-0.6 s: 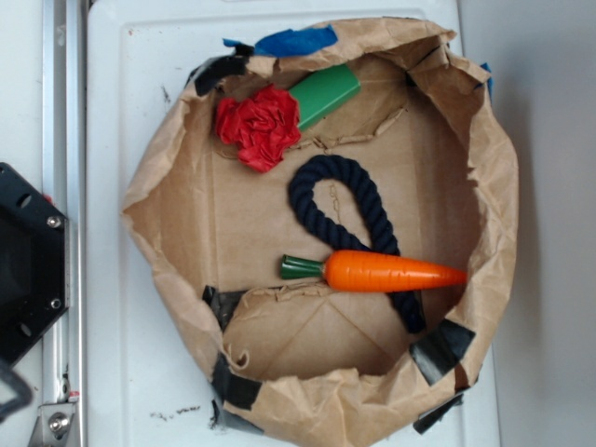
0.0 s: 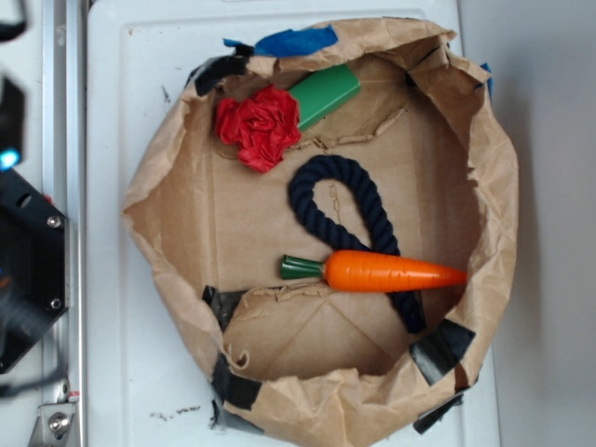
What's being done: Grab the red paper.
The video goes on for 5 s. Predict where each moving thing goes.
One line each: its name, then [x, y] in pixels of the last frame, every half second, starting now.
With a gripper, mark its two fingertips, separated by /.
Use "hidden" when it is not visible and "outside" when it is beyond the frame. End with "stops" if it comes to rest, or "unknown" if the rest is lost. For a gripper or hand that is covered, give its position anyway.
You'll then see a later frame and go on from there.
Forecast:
black robot gripper: outside outside [154, 98]/[210, 126] [237, 59]/[293, 87] [279, 98]/[335, 126] [276, 123]/[331, 151] [272, 148]/[328, 176] [262, 159]/[317, 187] [210, 144]/[265, 172] [225, 89]/[281, 117] [256, 47]/[312, 73]

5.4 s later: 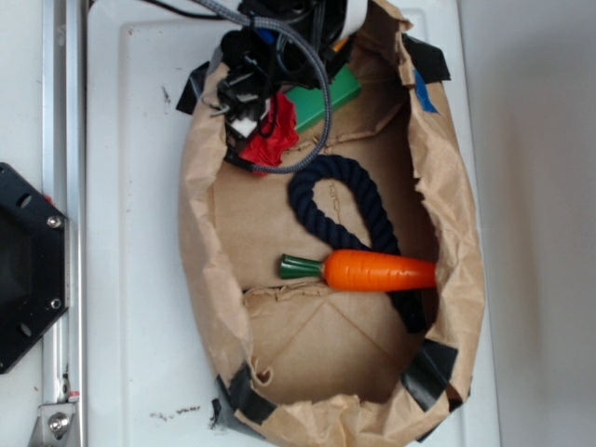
crumpled red paper: [258, 132] [253, 141] [249, 146] [247, 146] [245, 145] [244, 151] [246, 154] [244, 152] [248, 152] [243, 149] [239, 146]
black robot gripper: [251, 58]/[307, 84] [243, 78]/[298, 104] [236, 93]/[291, 119] [232, 95]/[286, 122] [228, 98]/[282, 124] [225, 105]/[279, 131] [226, 112]/[280, 138] [239, 131]/[292, 159] [250, 140]/[289, 163] [246, 132]/[285, 155] [243, 124]/[281, 147]

